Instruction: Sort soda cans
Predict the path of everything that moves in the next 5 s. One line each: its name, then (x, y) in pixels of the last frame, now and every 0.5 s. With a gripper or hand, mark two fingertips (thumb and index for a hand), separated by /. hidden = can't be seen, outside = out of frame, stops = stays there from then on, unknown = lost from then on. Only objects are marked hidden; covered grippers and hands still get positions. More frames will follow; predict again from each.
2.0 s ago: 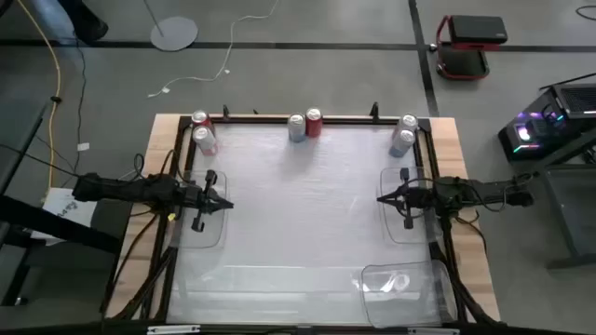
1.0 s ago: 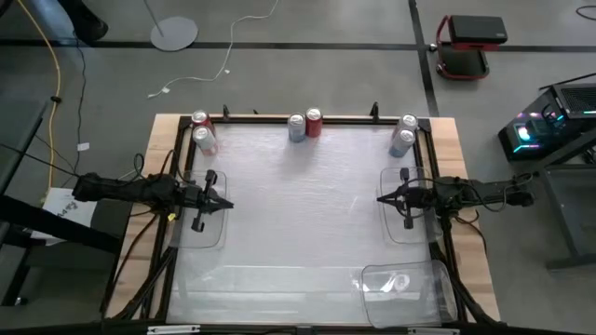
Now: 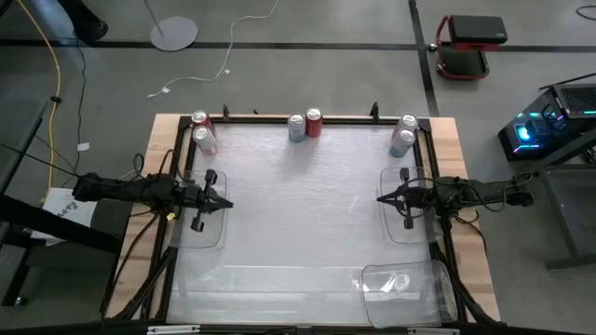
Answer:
robot's right gripper: (377, 199)/(377, 199) (405, 177)/(405, 177) (403, 145)/(404, 144) (406, 138)/(417, 131) (402, 142)/(420, 137) (398, 140)/(417, 136) (400, 138)/(419, 134) (398, 137)/(418, 134) (397, 137)/(416, 135) (397, 140)/(416, 137) (395, 144)/(413, 142)

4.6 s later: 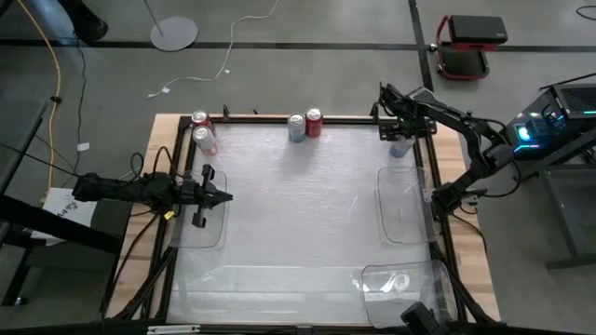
silver and blue soda can: (401, 143) (401, 144) (401, 144) (400, 144) (406, 129) (404, 170) (401, 210) (412, 219) (423, 227) stops
robot's right gripper: (396, 141)/(415, 139) (396, 144)/(413, 142) (396, 144)/(412, 142) (396, 139)/(413, 138) (404, 126)/(422, 123) (389, 161)/(403, 156) (399, 206)/(416, 200) (417, 224)/(435, 218) (421, 224)/(439, 218) (417, 226)/(435, 219) (419, 234)/(437, 226)

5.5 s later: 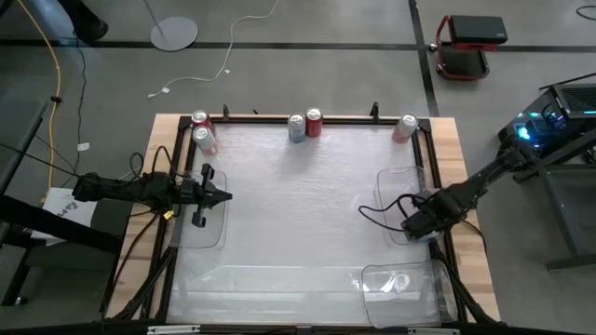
hand on the left: outside outside outside outside outside outside (255, 330)/(239, 318) (261, 317)/(247, 303) (268, 307)/(256, 292) (272, 306)/(262, 293) (275, 306)/(266, 296)
robot's left gripper: (232, 196)/(232, 196) (232, 196)/(232, 196) (232, 196)/(232, 196) (231, 194)/(231, 194) (223, 171)/(223, 171) (245, 125)/(250, 131) (278, 92)/(287, 115) (289, 100)/(297, 119) (294, 106)/(300, 125) (294, 116)/(299, 133) (296, 119)/(300, 133)
robot's right gripper: (419, 231)/(441, 223) (404, 209)/(426, 203) (374, 176)/(391, 169) (331, 167)/(346, 147) (312, 146)/(323, 122) (333, 180)/(344, 156) (350, 185)/(362, 162) (356, 195)/(368, 172) (359, 195)/(373, 172) stops

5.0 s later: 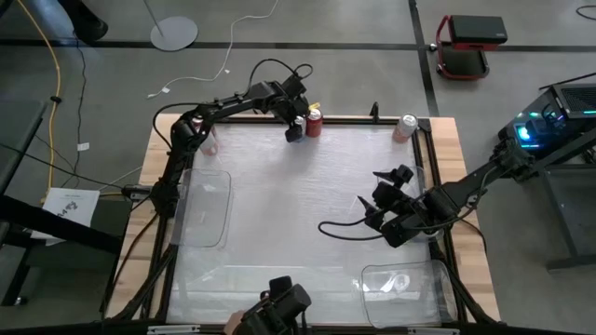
silver and blue soda can: (297, 128) (297, 134) (321, 194) (330, 214) (335, 227) (335, 229) stops
hand on the left: (275, 306)/(266, 296) (273, 327)/(261, 317) outside outside outside outside outside outside outside outside outside
robot's left gripper: (296, 119)/(300, 133) (295, 124)/(299, 138) (321, 179)/(321, 198) (336, 212)/(336, 230) (335, 214)/(335, 232) (335, 217)/(335, 236) (335, 219)/(333, 241) (326, 202)/(325, 227) (291, 189)/(296, 212) (289, 195)/(295, 216) (290, 195)/(295, 216)
robot's right gripper: (359, 195)/(373, 173) (358, 197)/(372, 174) (367, 215)/(379, 189) (371, 226)/(382, 200) (371, 229)/(382, 203) (372, 230)/(382, 205) (372, 232)/(382, 206) (363, 241)/(366, 213) (340, 235)/(338, 210) (336, 238)/(334, 214) (337, 242)/(335, 219)

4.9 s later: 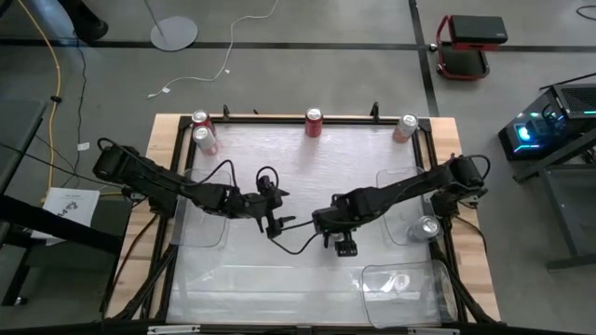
silver and blue soda can: (334, 232) (334, 232) (383, 224) hidden (403, 230) stops
robot's left gripper: (290, 195)/(295, 216) (291, 195)/(296, 216) (291, 195)/(296, 217) (292, 195)/(297, 217) (293, 194)/(298, 216) (293, 194)/(298, 216) (293, 194)/(298, 216) (293, 194)/(298, 216) (294, 192)/(300, 214) (297, 171)/(305, 193) (292, 162)/(300, 183)
robot's right gripper: (338, 243)/(336, 220) (335, 240)/(333, 222) (365, 224)/(370, 205) (406, 228)/(417, 214) (399, 236)/(409, 222) (398, 237)/(407, 223) (400, 240)/(411, 222) (388, 202)/(402, 183) (356, 208)/(366, 185) (348, 195)/(358, 171) (323, 139)/(334, 119)

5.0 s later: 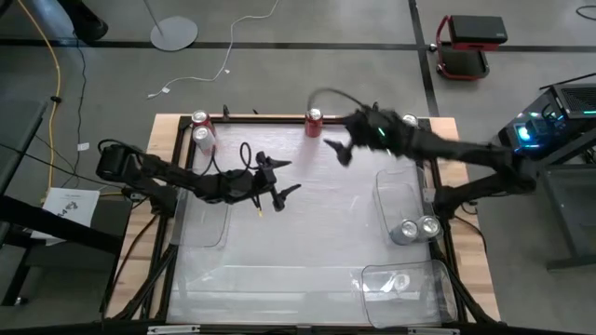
red soda can: (314, 123) (314, 123) (314, 123) (313, 124) (316, 125) (343, 173) (381, 262) (380, 288) (379, 280) (375, 278) (374, 277)
hand on the right: outside (348, 319)/(360, 306) (338, 301)/(347, 286) (336, 301)/(344, 290) outside outside outside outside outside outside outside
robot's left gripper: (292, 162)/(300, 183) (281, 160)/(290, 180) (280, 163)/(289, 183) (280, 162)/(289, 183) (280, 167)/(289, 187) (276, 173)/(286, 193) stops
robot's right gripper: (323, 139)/(334, 119) (312, 121)/(316, 101) (311, 125)/(316, 108) (311, 127)/(314, 114) (311, 120)/(315, 105) (347, 180)/(350, 160) (385, 271)/(388, 247) (383, 295)/(387, 275) (378, 285)/(384, 267) (376, 286)/(380, 268) (373, 284)/(377, 262)

